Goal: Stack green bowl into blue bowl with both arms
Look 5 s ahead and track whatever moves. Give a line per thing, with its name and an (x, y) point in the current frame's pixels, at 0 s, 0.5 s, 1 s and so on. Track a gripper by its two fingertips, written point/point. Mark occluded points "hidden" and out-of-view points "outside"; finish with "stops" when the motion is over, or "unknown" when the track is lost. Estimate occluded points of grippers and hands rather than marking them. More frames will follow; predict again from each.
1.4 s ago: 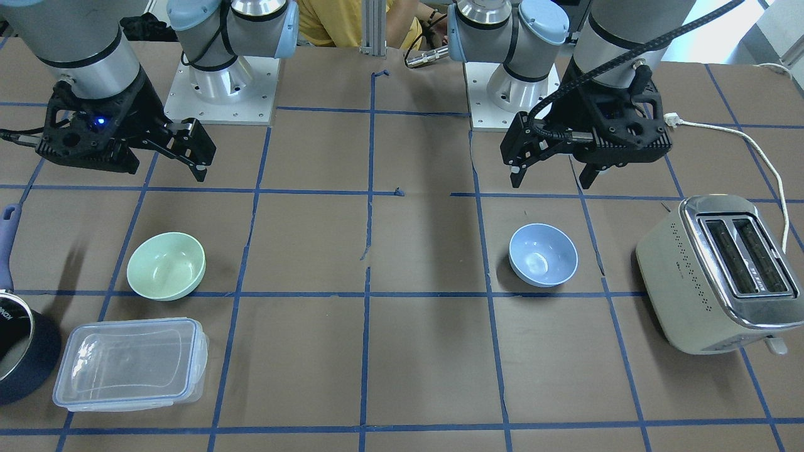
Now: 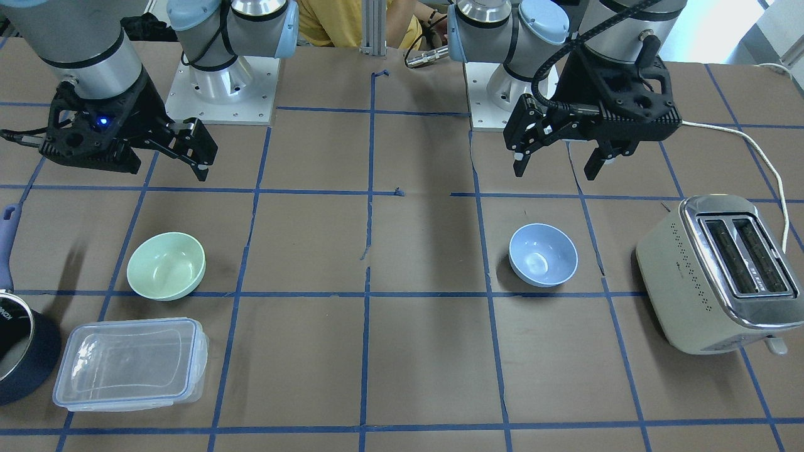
blue bowl: (543, 255) (543, 255) (543, 255) (543, 255) (543, 255) (543, 255) (543, 255) (540, 255) (487, 261) (435, 267) (390, 271)
robot's left gripper: (588, 171)/(523, 171) (591, 179)/(526, 178) (585, 183)/(522, 182) (582, 183)/(519, 182) (589, 200)/(535, 200) (608, 228)/(560, 226) (595, 246)/(555, 245) (583, 258)/(556, 256) (556, 263)/(554, 263) (496, 275)/(494, 274) (422, 272)/(419, 272)
robot's right gripper: (203, 175)/(141, 169) (204, 176)/(142, 169) (204, 175)/(143, 169) (205, 175)/(143, 169) (205, 176)/(143, 169) (212, 199)/(153, 194) (218, 237)/(163, 238) (208, 247)/(157, 249) (215, 251)/(166, 255) (223, 253)/(177, 261) (215, 256)/(181, 263)

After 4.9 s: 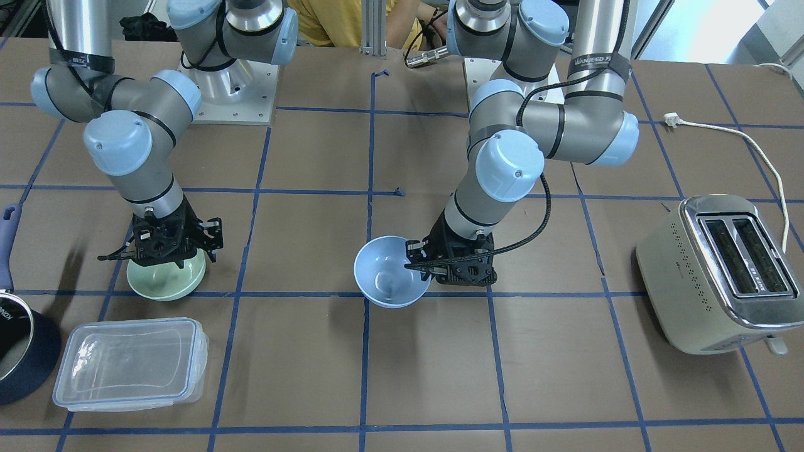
green bowl: (166, 266) (157, 268) (148, 270) (150, 271) (234, 268) (314, 266) (341, 259) (360, 261) (362, 270) stops
blue bowl: (392, 271) (382, 272) (371, 274) (362, 275) stops
robot's left gripper: (429, 272)/(426, 272) (401, 272)/(399, 271) (415, 278)/(391, 277) (469, 273)/(417, 267) (543, 208)/(484, 200) (558, 182)/(497, 175) (558, 178)/(498, 172) (564, 178)/(503, 173) (565, 177)/(506, 174) (566, 176)/(507, 177) (569, 182)/(509, 183)
robot's right gripper: (218, 255)/(178, 263) (197, 261)/(193, 262) (186, 263)/(183, 263) (197, 261)/(194, 261) (276, 259)/(273, 259) (363, 265)/(360, 265) (393, 259)/(390, 259) (400, 258)/(396, 258) (399, 263)/(366, 259) (349, 248)/(296, 238) (295, 212)/(238, 203)

